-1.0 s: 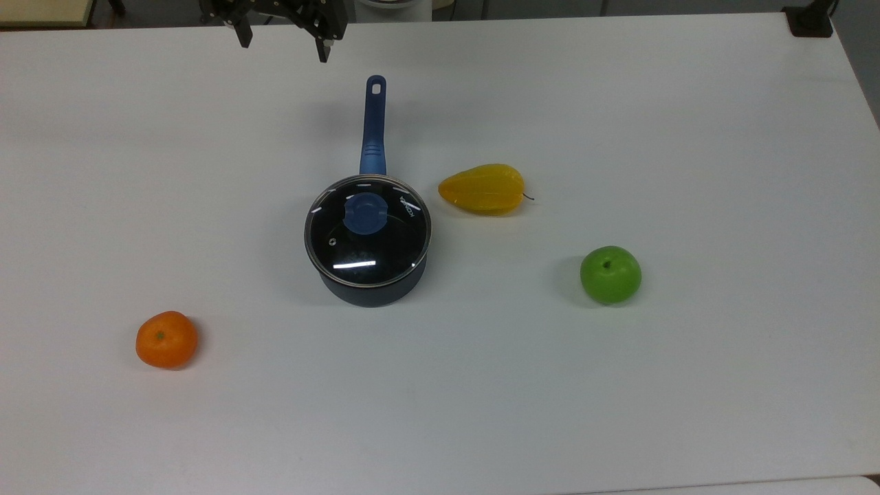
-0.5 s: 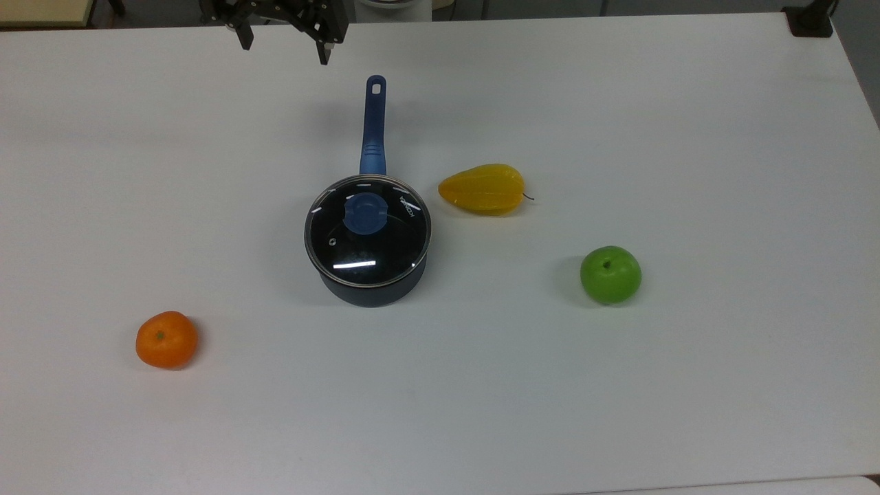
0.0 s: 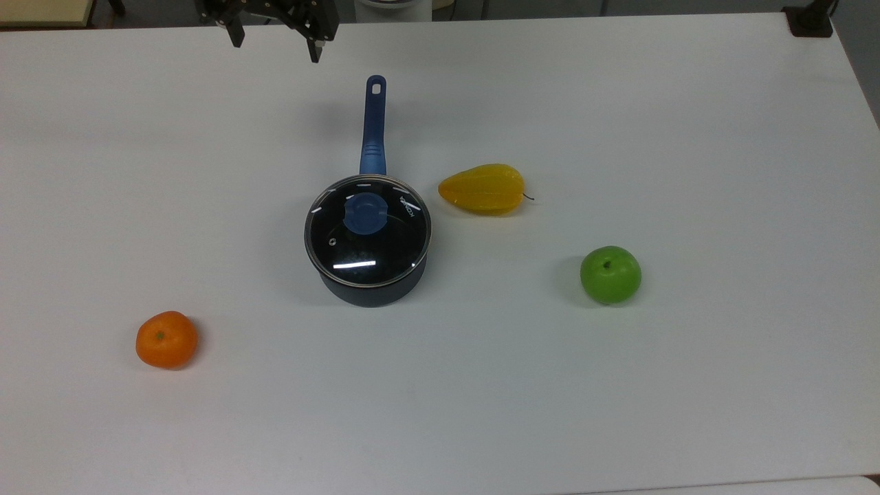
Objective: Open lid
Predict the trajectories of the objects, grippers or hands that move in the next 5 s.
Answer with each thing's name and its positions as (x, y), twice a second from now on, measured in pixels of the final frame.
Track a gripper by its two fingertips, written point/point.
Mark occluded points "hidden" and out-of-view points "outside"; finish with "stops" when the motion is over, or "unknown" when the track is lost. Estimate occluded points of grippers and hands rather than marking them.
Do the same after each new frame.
glass lid with blue knob: (367, 230) (367, 230) (367, 230) (367, 230) (367, 230) (367, 230) (365, 231) (370, 231) (366, 230) (347, 222) (289, 209)
gripper: (242, 42)/(312, 56) (247, 45)/(318, 54) (306, 108)/(375, 113) (309, 180)/(375, 186) (320, 198)/(386, 203) (323, 207)/(388, 212) (335, 214)/(384, 217) (350, 215)/(392, 217) (347, 212)/(390, 214) (330, 203)/(375, 205) (265, 187)/(308, 193)

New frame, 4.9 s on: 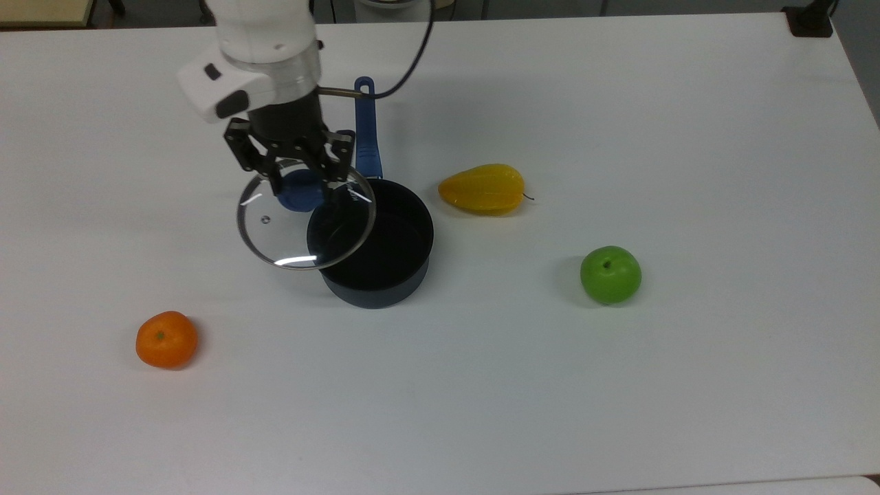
glass lid with blue knob: (305, 213) (222, 192) (169, 177) (184, 190) (206, 208) (213, 213) (217, 216) stops
gripper: (281, 191)/(325, 196) (183, 171)/(225, 179) (142, 157)/(183, 165) (158, 170)/(197, 177) (183, 192)/(221, 198) (193, 199)/(230, 204) (194, 200)/(232, 205) (194, 200)/(232, 204) (182, 195)/(240, 202) (168, 159)/(230, 171) (252, 97)/(320, 114)

